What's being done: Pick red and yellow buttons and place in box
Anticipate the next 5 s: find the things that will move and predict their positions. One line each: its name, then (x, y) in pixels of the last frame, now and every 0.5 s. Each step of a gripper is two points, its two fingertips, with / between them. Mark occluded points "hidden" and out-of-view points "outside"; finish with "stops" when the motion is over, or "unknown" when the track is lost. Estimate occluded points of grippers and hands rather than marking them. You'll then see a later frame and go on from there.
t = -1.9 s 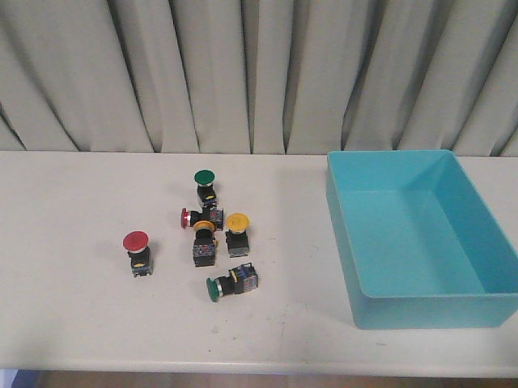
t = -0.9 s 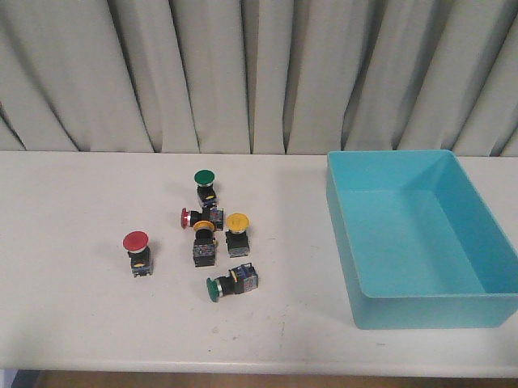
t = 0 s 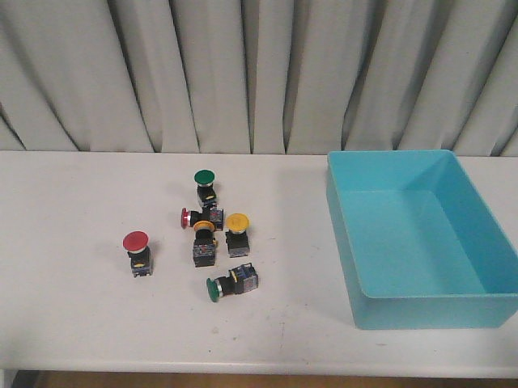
red push button: (138, 253) (138, 253) (138, 253) (138, 253) (138, 253) (138, 253) (138, 253) (167, 241) (225, 210) (296, 201) (329, 188)
robot's left gripper: outside outside outside (90, 137)/(120, 141) (134, 198)/(158, 207) (132, 228)/(156, 237) (135, 244)/(157, 252) (139, 246)/(153, 251) (189, 197)/(201, 194) (285, 183)/(297, 181) (318, 168)/(330, 161)
robot's right gripper: outside outside (489, 155)/outside (481, 163)/outside (474, 170)/outside (473, 171)/outside (473, 171)/outside (473, 171)/outside (383, 195)/(431, 165) (339, 227)/(372, 159) (340, 235)/(371, 165)

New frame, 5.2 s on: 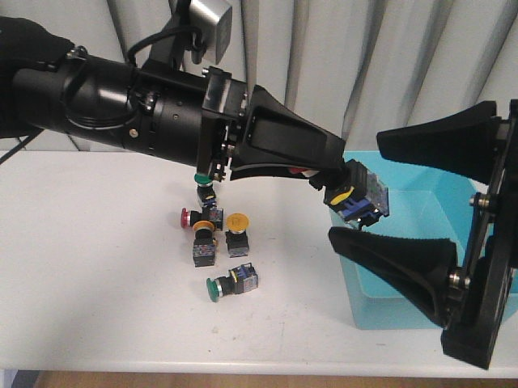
red push button: (340, 183) (341, 176) (341, 173) (341, 170) (357, 129) (400, 101) (402, 163) (385, 222) (379, 236) stops
robot's left gripper: (318, 162)/(330, 154) (317, 154)/(328, 146) (317, 154)/(328, 146) (315, 154)/(327, 147) (306, 151)/(328, 141) (266, 180)/(290, 190) (214, 185)/(233, 199) (219, 191)/(231, 200) (219, 191)/(231, 199) (196, 200)/(207, 212) (204, 158)/(218, 168)
robot's right gripper: (345, 224)/(378, 156) (328, 218)/(360, 157) (333, 204)/(353, 168) (334, 203)/(354, 167) (341, 176)/(364, 142) (369, 114)/(398, 93) (400, 206)/(422, 203) (378, 238)/(397, 236) (376, 204)/(411, 200) (384, 137)/(415, 127) (422, 261)/(458, 233)

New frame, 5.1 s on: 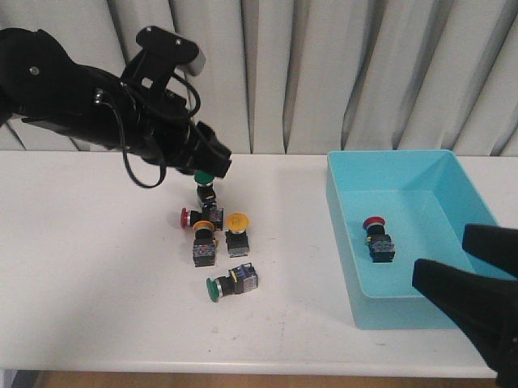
yellow push button: (237, 235) (237, 235) (237, 235) (237, 235) (244, 223) (252, 211) (335, 165) (375, 154) (402, 118) (414, 97) (414, 95)
robot's left gripper: (206, 144)/(224, 154) (227, 177)/(257, 186) (240, 194)/(269, 201) (231, 226)/(259, 233) (235, 232)/(250, 236) (242, 204)/(258, 208) (301, 153)/(318, 156) (355, 146)/(374, 145) (373, 105)/(392, 100) (383, 93)/(403, 85) (383, 93)/(402, 87)
robot's right gripper: (425, 274)/(462, 248) (423, 292)/(460, 271) (425, 295)/(463, 273) (425, 296)/(463, 273) (425, 296)/(463, 273) (423, 295)/(461, 266) (412, 186)/(451, 135) (405, 142)/(442, 86) (411, 133)/(450, 81) (414, 131)/(435, 101) (414, 131)/(433, 104)

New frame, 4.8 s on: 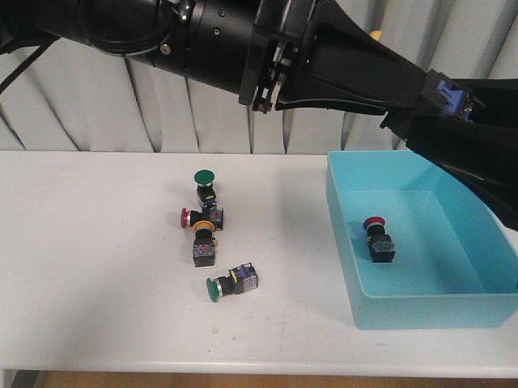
yellow push button: (415, 94) (415, 97) (435, 95) (427, 154) (410, 231) (419, 255) stops
robot's left gripper: (384, 93)/(403, 86) (376, 99)/(398, 93) (353, 115)/(383, 117) (278, 148)/(290, 157) (274, 151)/(280, 156) (267, 151)/(273, 156) (215, 134)/(221, 139) (58, 212)/(58, 212) (0, 267)/(0, 267) (2, 270)/(2, 270) outside
robot's right gripper: (414, 130)/(433, 104) (415, 131)/(433, 106) (500, 40)/outside (410, 195)/(427, 191) (406, 221)/(424, 218) (388, 183)/(422, 177) (435, 59)/(436, 58) (447, 246)/(447, 246) (439, 285)/(439, 285) stops

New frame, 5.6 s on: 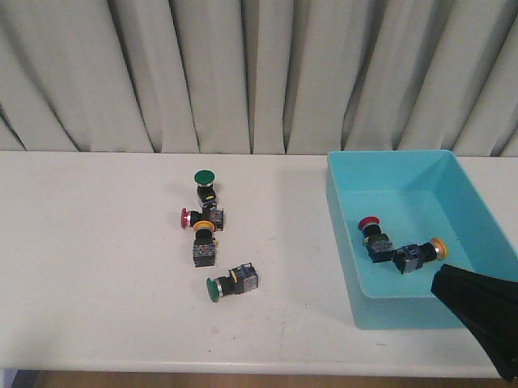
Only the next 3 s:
robot's right gripper: (439, 285)/(439, 285) (439, 285)/(439, 285) (439, 285)/(439, 285) (491, 325)/(491, 325) outside outside outside

